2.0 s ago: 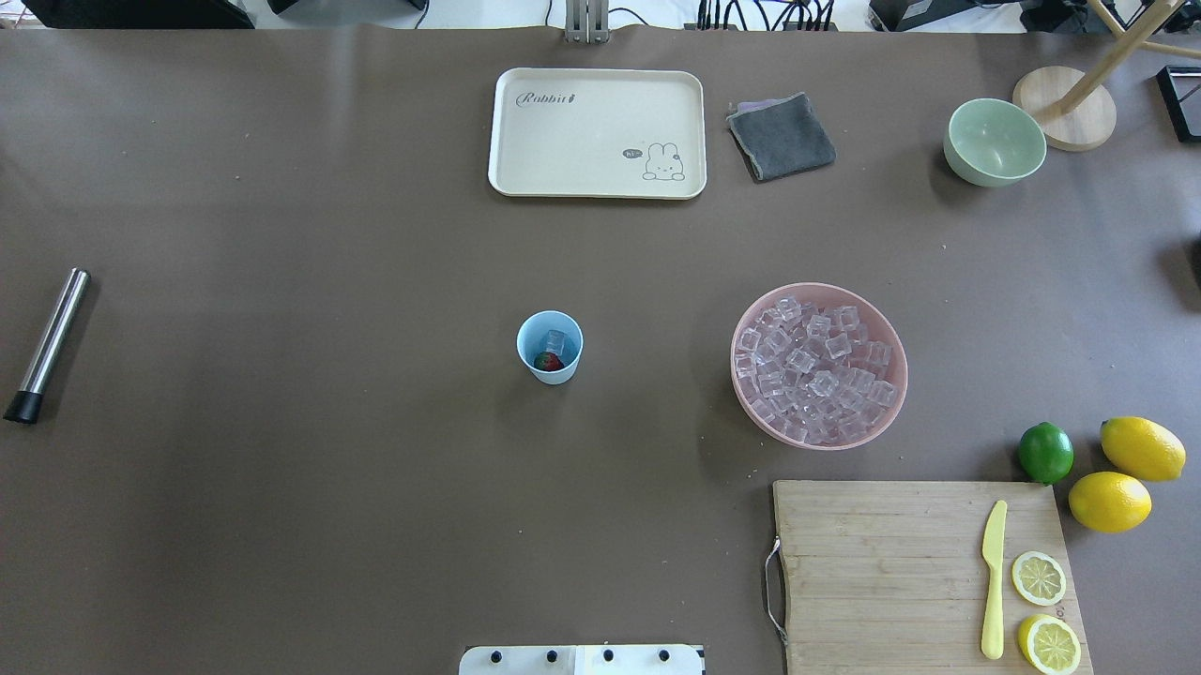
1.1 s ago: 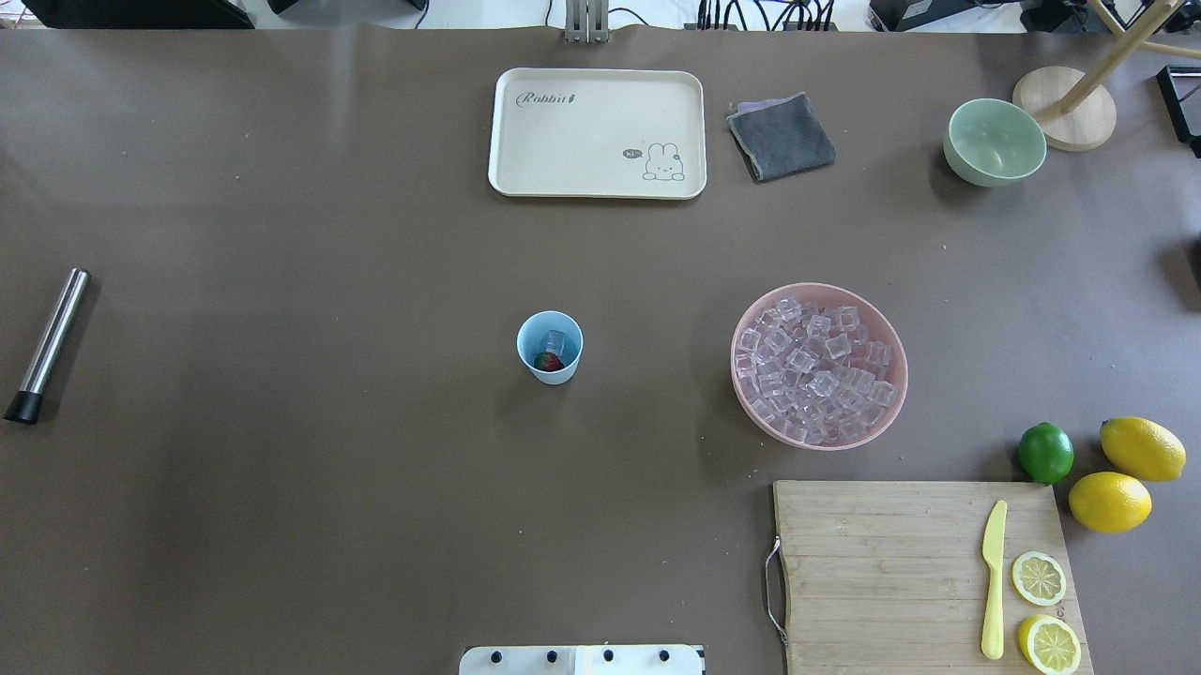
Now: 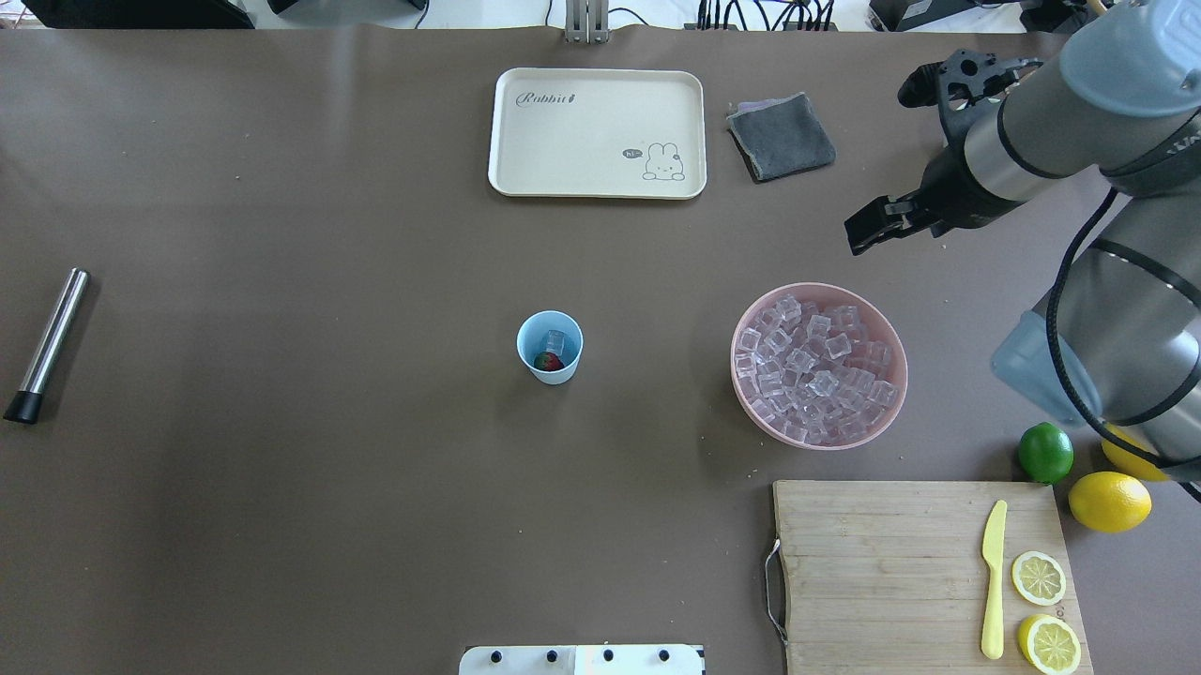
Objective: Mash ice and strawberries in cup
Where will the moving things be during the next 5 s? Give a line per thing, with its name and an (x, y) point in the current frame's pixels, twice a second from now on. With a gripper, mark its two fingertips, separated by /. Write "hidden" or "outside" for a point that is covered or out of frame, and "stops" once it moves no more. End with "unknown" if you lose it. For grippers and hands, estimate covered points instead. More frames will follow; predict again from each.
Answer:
robot gripper: (848, 229)/(856, 251) (774, 295)/(790, 310) (758, 343)/(788, 358) (762, 369)/(798, 379) (770, 387)/(807, 391) (774, 396)/(808, 398) stops

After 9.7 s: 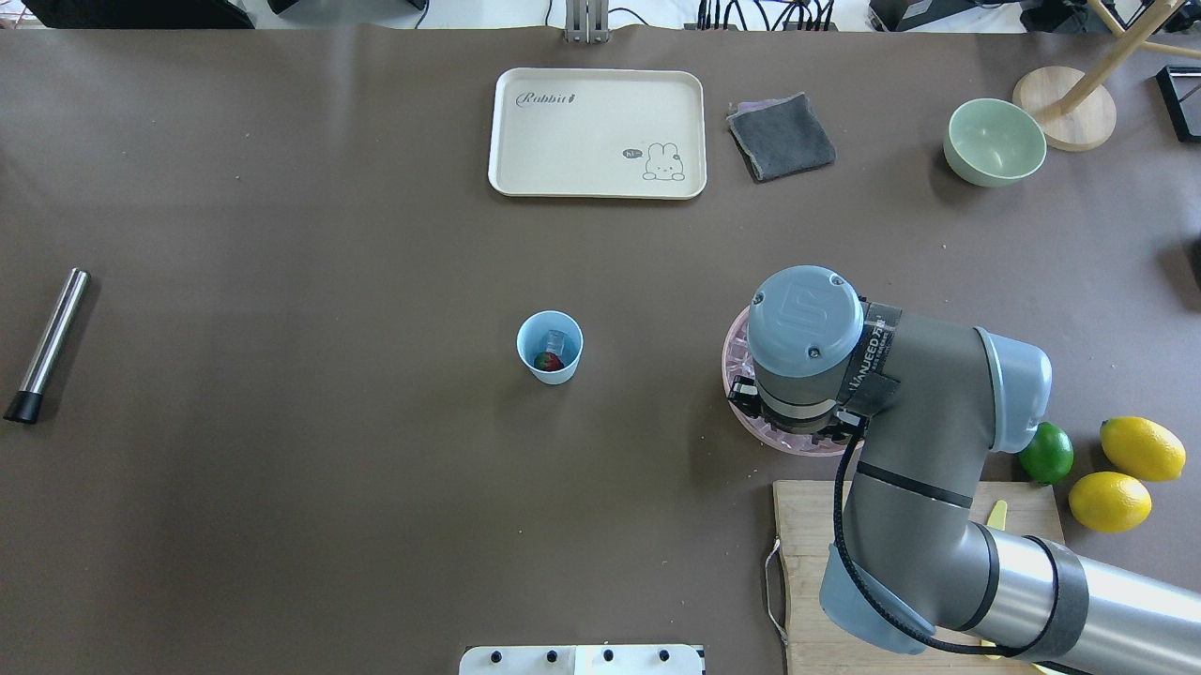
clear ice cube: hidden hidden hidden (785, 375) (717, 311) (610, 291) (567, 301) (542, 319) (551, 334) (559, 347) (559, 347)
robot gripper: (773, 403)/(805, 412) (778, 405)/(802, 412) (782, 400)/(804, 407) (774, 368)/(797, 377) (704, 304)/(731, 313) (599, 283)/(625, 292) (556, 294)/(581, 301) (531, 312)/(555, 317) (538, 319)/(587, 330) (551, 324)/(624, 340) (648, 319)/(725, 326)

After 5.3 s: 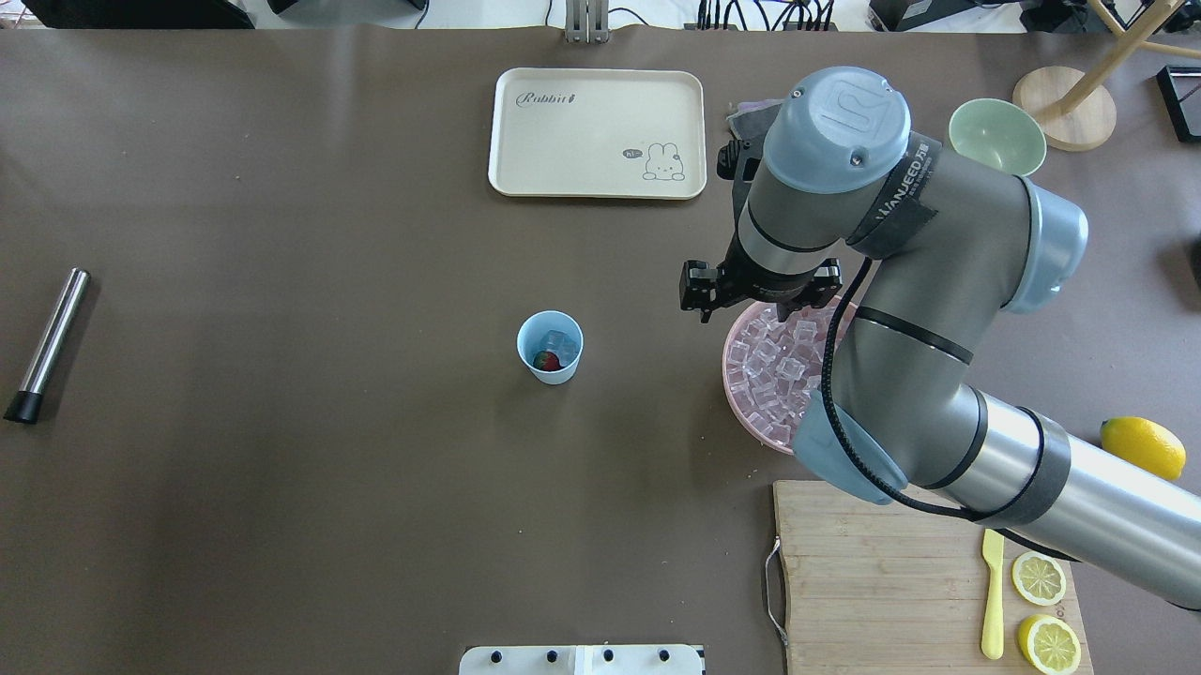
robot gripper: (706, 319)/(783, 319) (763, 301)/(840, 298) (787, 308)/(856, 303) (805, 328)/(861, 314) (816, 374)/(847, 336) (824, 370)/(815, 329) (815, 369)/(793, 334) (807, 374)/(783, 349) stops

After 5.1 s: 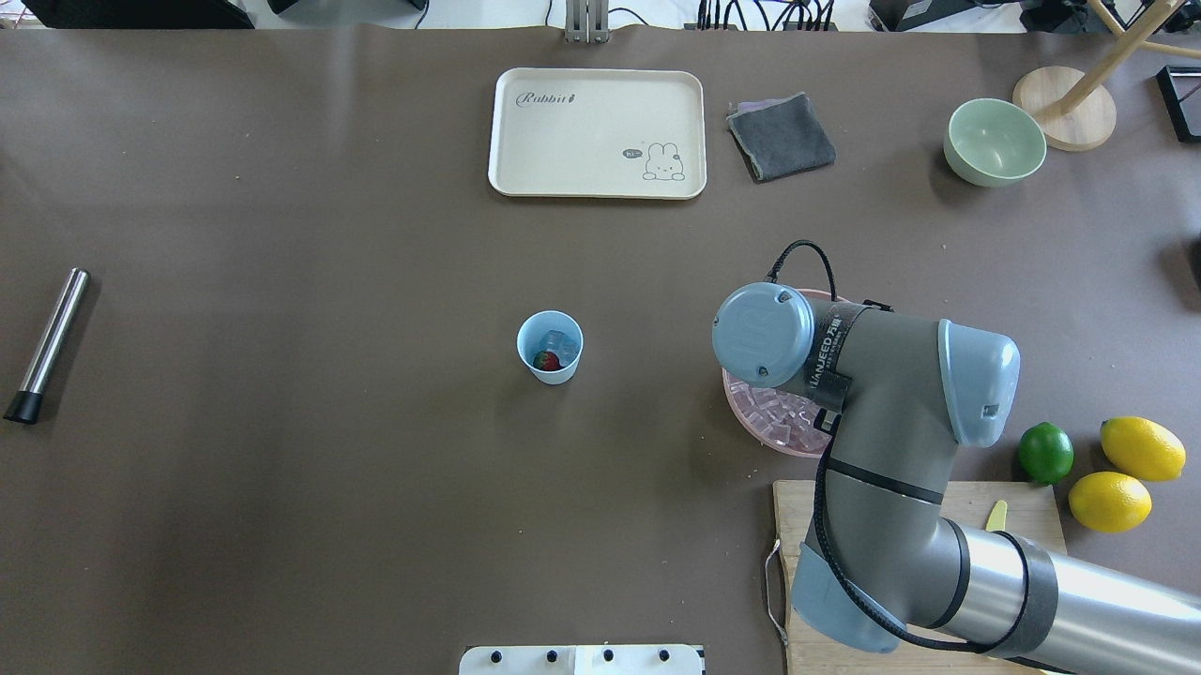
robot gripper: (799, 379)/(784, 358) (801, 378)/(784, 357) (802, 379)/(785, 357) (800, 381)/(786, 360) (798, 379)/(785, 360) (801, 369)/(788, 350) (771, 355)/(768, 337) (715, 340)/(731, 323) (622, 337)/(640, 323) (533, 336)/(554, 325) (528, 337)/(559, 324)

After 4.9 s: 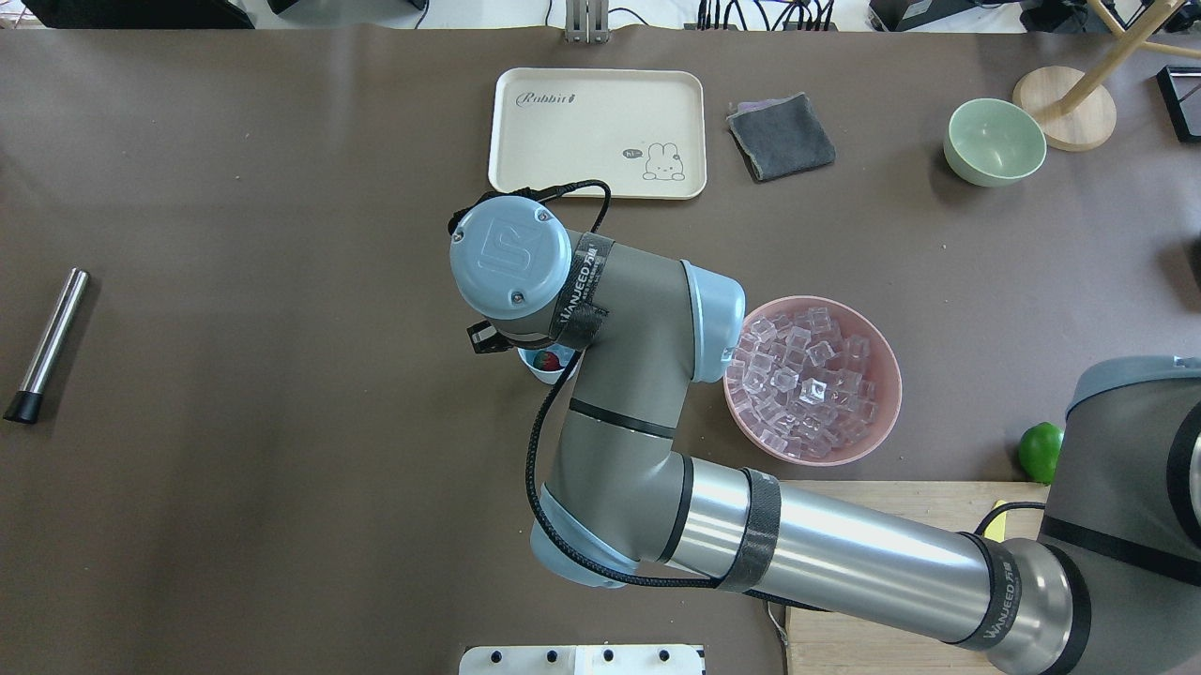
robot gripper: (533, 337)/(555, 326) (534, 337)/(585, 319) (627, 336)/(678, 326) (701, 357)/(736, 360) (732, 370)/(752, 381) (750, 395)/(767, 408) (732, 405)/(753, 416) (738, 397)/(759, 408) (744, 388)/(765, 401) (751, 390)/(770, 403) (739, 407)/(758, 416)

